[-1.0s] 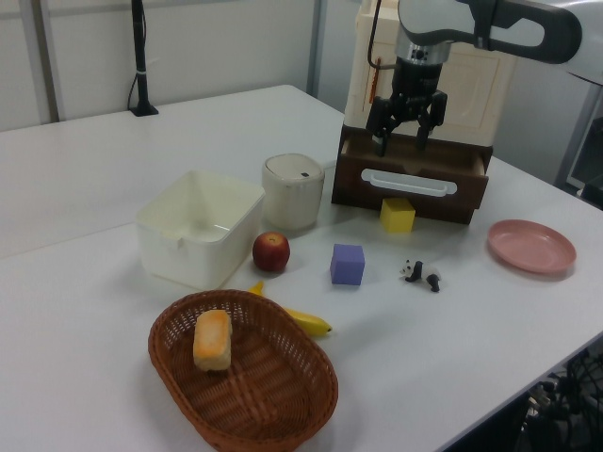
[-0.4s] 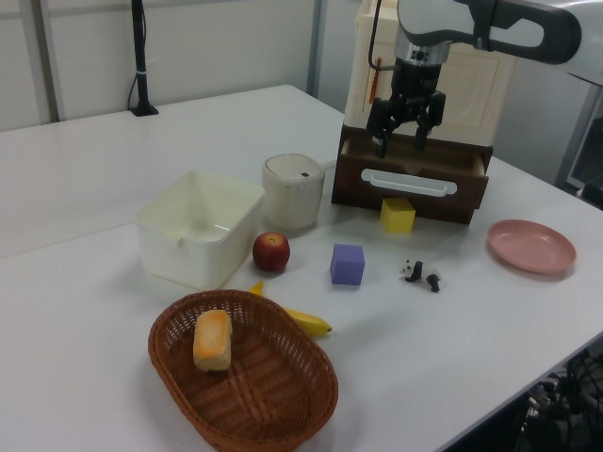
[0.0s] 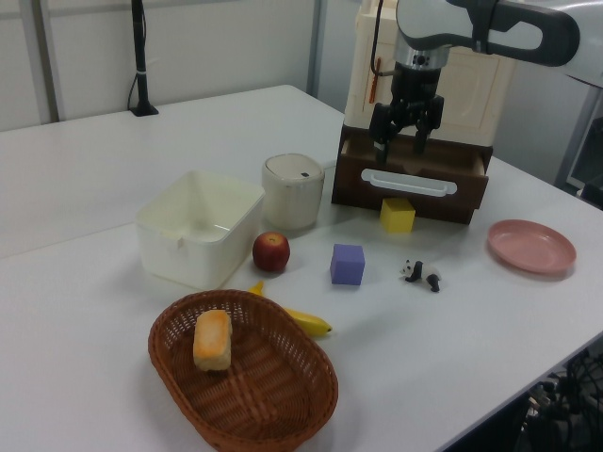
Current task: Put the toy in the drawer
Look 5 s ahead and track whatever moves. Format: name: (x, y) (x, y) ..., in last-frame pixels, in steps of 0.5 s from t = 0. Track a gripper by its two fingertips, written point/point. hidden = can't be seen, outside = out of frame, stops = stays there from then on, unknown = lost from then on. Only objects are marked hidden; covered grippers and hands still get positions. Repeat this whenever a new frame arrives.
black and white panda toy: (421, 275) (421, 275) (421, 275) (421, 275) (421, 275) (421, 275) (421, 275) (421, 275) (421, 274) (420, 271) (407, 252)
gripper: (416, 152)/(382, 161) (431, 175)/(401, 188) (451, 179)/(434, 197) (443, 206)/(427, 227) (431, 228)/(417, 250) (435, 240)/(422, 262) (440, 246)/(426, 267) (439, 259)/(425, 280) (438, 270)/(432, 281) (436, 269)/(430, 279) (426, 255)/(420, 265)

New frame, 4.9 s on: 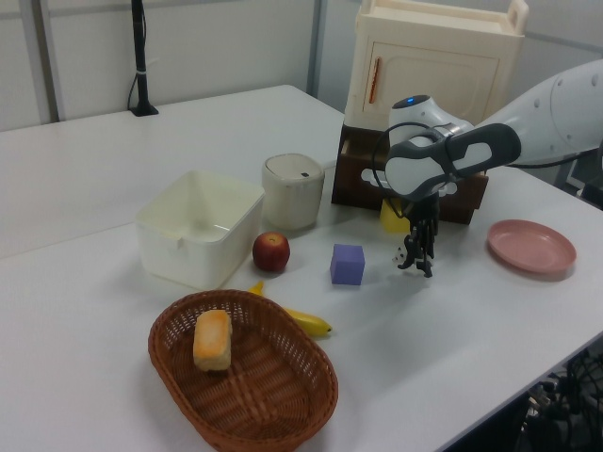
black and white panda toy: (414, 260) (385, 223) (376, 180) (404, 152) (432, 143) (442, 147) (451, 154) (456, 166) stops
gripper: (429, 258)/(424, 268) (402, 224)/(394, 234) (393, 184)/(384, 191) (421, 156)/(409, 161) (447, 150)/(436, 154) (460, 150)/(448, 153) (462, 156)/(448, 160) (456, 150)/(429, 157) (416, 151)/(386, 157) (385, 159)/(349, 163) (422, 141)/(384, 147)

